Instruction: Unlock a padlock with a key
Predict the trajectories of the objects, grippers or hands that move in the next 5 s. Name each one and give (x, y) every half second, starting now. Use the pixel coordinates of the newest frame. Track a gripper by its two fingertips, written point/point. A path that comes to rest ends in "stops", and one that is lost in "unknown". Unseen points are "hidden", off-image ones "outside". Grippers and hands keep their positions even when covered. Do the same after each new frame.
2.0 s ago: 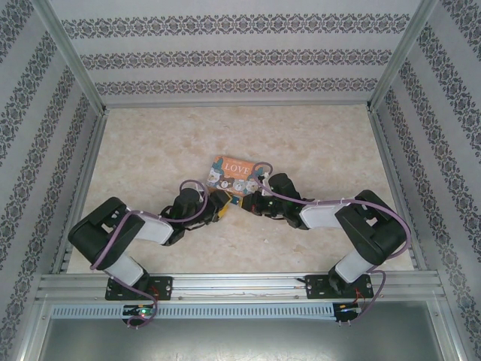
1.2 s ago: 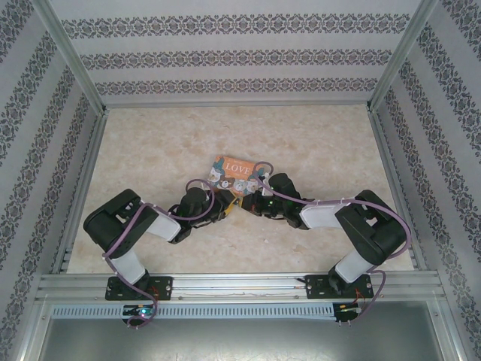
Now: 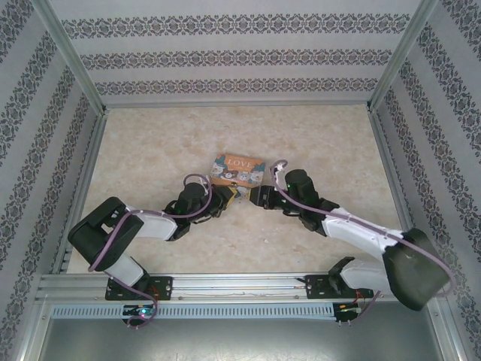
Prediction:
robot's right gripper: (248, 193)/(253, 194) (252, 196)/(261, 187) (251, 205)/(267, 178) (251, 209)/(261, 182) (248, 214)/(253, 194) (243, 205)/(246, 192) (240, 203)/(242, 193) (238, 203)/(239, 195) (235, 201)/(236, 196) (235, 198)/(235, 197) (235, 196)/(235, 196)

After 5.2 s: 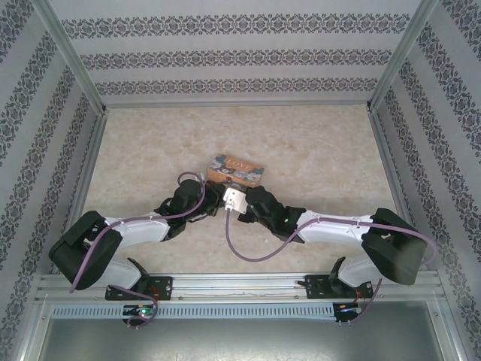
orange LOVE tin box: (234, 177) (235, 176) (236, 175) (241, 178) (248, 181) (251, 183) (253, 183) stops
small blue padlock: (228, 187) (228, 187) (231, 192) (242, 196) (258, 199) (263, 204) (263, 206) stops
small silver key: hidden (234, 195) (236, 199) (247, 204) (261, 207) (264, 210) (263, 213) stops
robot's left gripper: (232, 190)/(232, 189) (232, 189)/(232, 189) (234, 194)/(234, 193) (232, 196)/(234, 191) (208, 179)/(216, 172) (197, 183)/(208, 176) (197, 183)/(208, 176) (197, 183)/(208, 176) (193, 183)/(206, 175) (189, 183)/(206, 174) (183, 182)/(204, 172)
robot's right gripper: (235, 196)/(235, 196) (235, 195)/(235, 195) (237, 200)/(237, 200) (247, 206)/(247, 206) (261, 206)/(261, 206) (266, 211)/(266, 211) (266, 215)/(266, 215) (265, 215)/(269, 216) (267, 212)/(278, 214) (273, 204)/(293, 207) (278, 199)/(298, 203)

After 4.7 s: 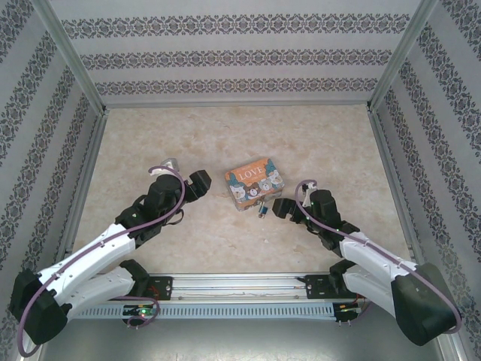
robot's left gripper: (187, 183)/(206, 174) (184, 182)/(205, 173) (194, 173)/(218, 169) (205, 165)/(230, 166) (216, 164)/(240, 168) (227, 165)/(250, 170) (228, 165)/(250, 172) (228, 168)/(250, 176) (225, 174)/(247, 180) (223, 176)/(246, 182) (222, 178)/(245, 183)
robot's right gripper: (275, 203)/(294, 207) (279, 198)/(298, 203) (279, 198)/(298, 203) (279, 198)/(298, 204) (277, 197)/(295, 203) (275, 196)/(292, 202) (272, 198)/(289, 203) (268, 200)/(285, 205) (261, 200)/(272, 202) (255, 207)/(265, 207) (250, 209)/(260, 208)

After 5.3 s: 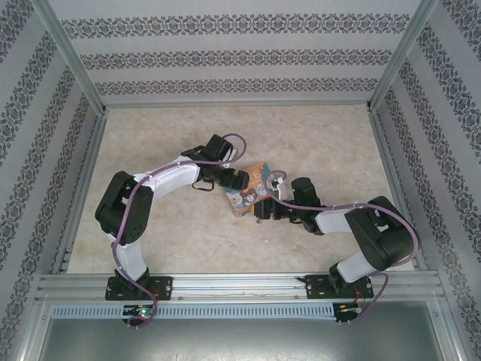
orange LOVE tin box: (250, 190) (250, 190) (250, 190) (249, 190) (249, 190) (250, 190) (246, 189) (242, 187) (238, 186) stops
small blue padlock: (259, 214) (258, 214) (257, 215) (257, 215) (257, 215) (258, 214) (256, 212) (254, 208) (253, 203) (256, 198) (264, 194)
small silver key: (259, 221) (255, 222) (255, 222) (254, 223) (255, 222) (256, 222) (253, 220) (251, 215) (249, 211) (251, 205) (259, 200)
robot's left gripper: (222, 178)/(245, 183) (222, 178)/(245, 183) (221, 178)/(244, 183) (221, 178)/(244, 183) (220, 178)/(243, 183) (217, 183)/(240, 186) (215, 186)/(238, 188) (212, 186)/(235, 188) stops
robot's right gripper: (250, 208)/(258, 207) (252, 210)/(257, 208) (253, 210)/(257, 209) (255, 210)/(257, 210) (256, 210)/(256, 210) (259, 208)/(259, 208) (258, 206)/(258, 206) (256, 202)/(256, 202) (256, 198)/(256, 198) (259, 193)/(259, 193) (268, 189)/(268, 189)

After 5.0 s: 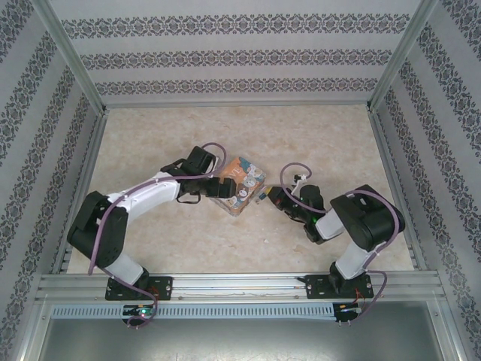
small blue padlock: (263, 195) (277, 185) (280, 189) (281, 201) (281, 220) (277, 229) (273, 229) stops
small silver key: (258, 201) (271, 192) (275, 197) (277, 209) (278, 229) (275, 238) (270, 238) (268, 237) stops
robot's left gripper: (210, 188)/(233, 189) (197, 168)/(221, 168) (168, 173)/(195, 178) (159, 185)/(186, 192) stops
robot's right gripper: (267, 190)/(267, 190) (281, 181)/(281, 181) (284, 182)/(284, 182) (284, 194)/(284, 194) (282, 214)/(282, 214) (276, 224)/(276, 224) (272, 223)/(272, 223) (272, 220)/(275, 221) (276, 211)/(284, 214) (287, 199)/(304, 203) (297, 188)/(323, 189)

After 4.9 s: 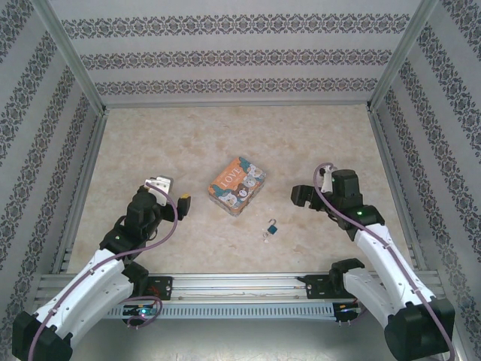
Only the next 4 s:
robot's left gripper: (158, 186)/(185, 194) (157, 186)/(184, 193) (157, 186)/(184, 193) (155, 186)/(183, 193) (144, 183)/(173, 185) (130, 181)/(159, 179) (137, 179)/(164, 177) (144, 174)/(170, 174) (141, 162)/(167, 162)
robot's right gripper: (295, 191)/(319, 194) (308, 177)/(336, 176) (313, 174)/(340, 174) (306, 169)/(332, 167) (310, 159)/(336, 159) stops

